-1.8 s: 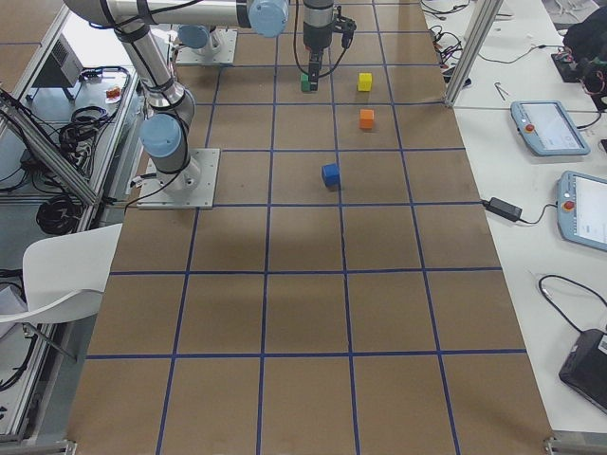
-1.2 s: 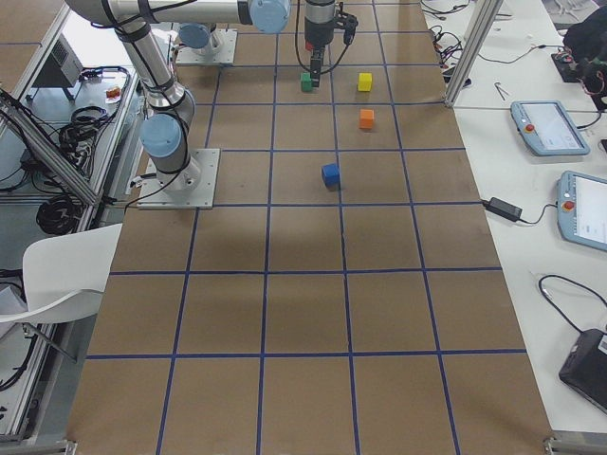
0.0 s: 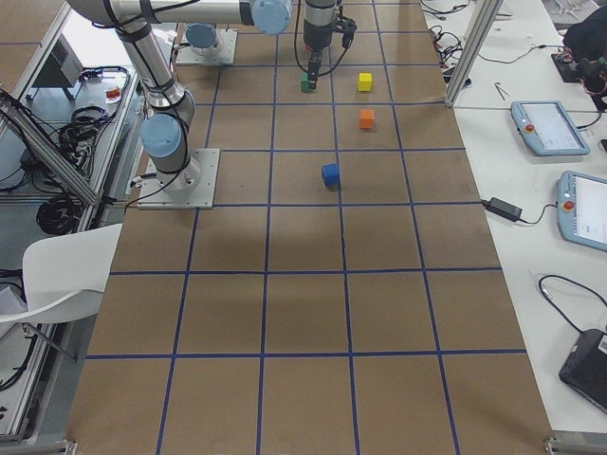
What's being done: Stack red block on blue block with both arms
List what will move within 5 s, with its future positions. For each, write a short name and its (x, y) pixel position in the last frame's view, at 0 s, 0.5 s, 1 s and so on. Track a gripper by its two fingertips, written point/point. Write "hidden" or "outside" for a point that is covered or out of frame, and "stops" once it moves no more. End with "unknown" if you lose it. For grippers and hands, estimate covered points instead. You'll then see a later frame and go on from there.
robot's left gripper: (317, 26)/(310, 37) (317, 33)/(308, 44) (314, 41)/(308, 48) (324, 35)/(321, 43) (338, 40)/(338, 48) (337, 67)/(337, 75) (333, 88)/(334, 96) (338, 88)/(338, 100) (345, 38)/(345, 49) outside/(330, 3) outside
robot's right gripper: (315, 70)/(312, 89) (316, 70)/(313, 88) (316, 70)/(312, 89) (315, 71)/(312, 89) (315, 71)/(312, 89) (315, 72)/(311, 90) (312, 76)/(309, 94) (313, 76)/(309, 94) (314, 75)/(310, 94) (320, 76)/(317, 95) (330, 83)/(327, 102)

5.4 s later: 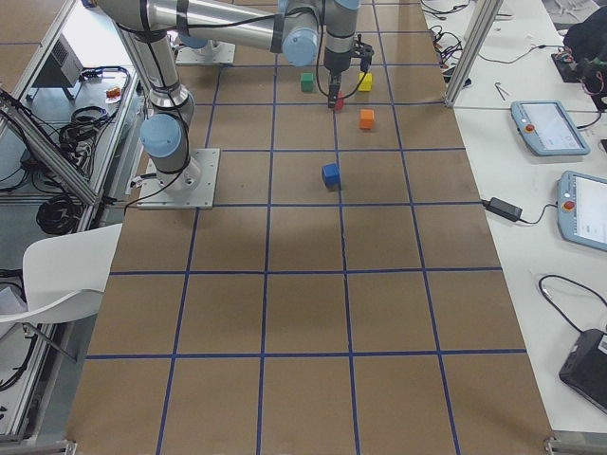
red block: (336, 100) (336, 100) (336, 100) (336, 100) (336, 100) (336, 100) (336, 100) (337, 100) (344, 100) (351, 100) (350, 117)
robot's right gripper: (333, 89)/(332, 108) (340, 83)/(343, 100) (338, 83)/(342, 100) (336, 83)/(341, 100) (333, 85)/(338, 101) (331, 88)/(337, 104) (331, 91)/(337, 106) (331, 96)/(335, 105) (334, 83)/(337, 93) (348, 90)/(349, 101) (351, 118)/(352, 131)

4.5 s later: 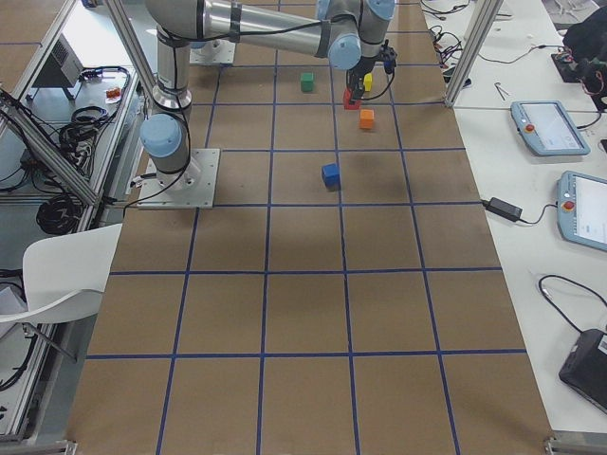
red block: (352, 100) (350, 119) (348, 138) (345, 154) (342, 158) (339, 162) (336, 165) stops
robot's right gripper: (349, 92)/(350, 104) (351, 120)/(352, 133) (344, 135)/(347, 148) (344, 148)/(347, 160) (340, 153)/(344, 165) (336, 155)/(339, 167) (334, 158)/(337, 170) stops

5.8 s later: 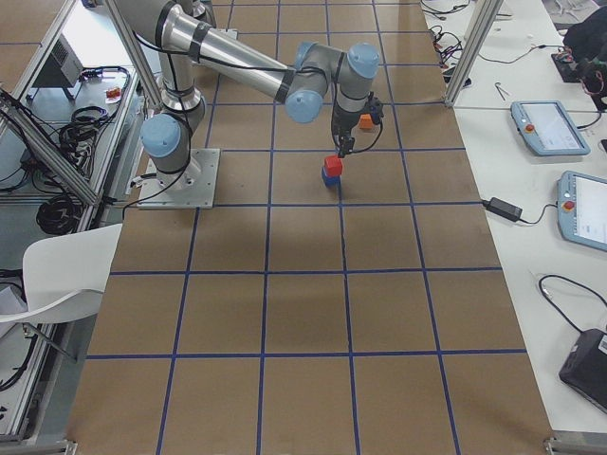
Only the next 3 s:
robot's right gripper: (335, 136)/(340, 158) (338, 109)/(341, 130) (337, 90)/(338, 110) (333, 77)/(332, 96) (331, 71)/(330, 89) stops

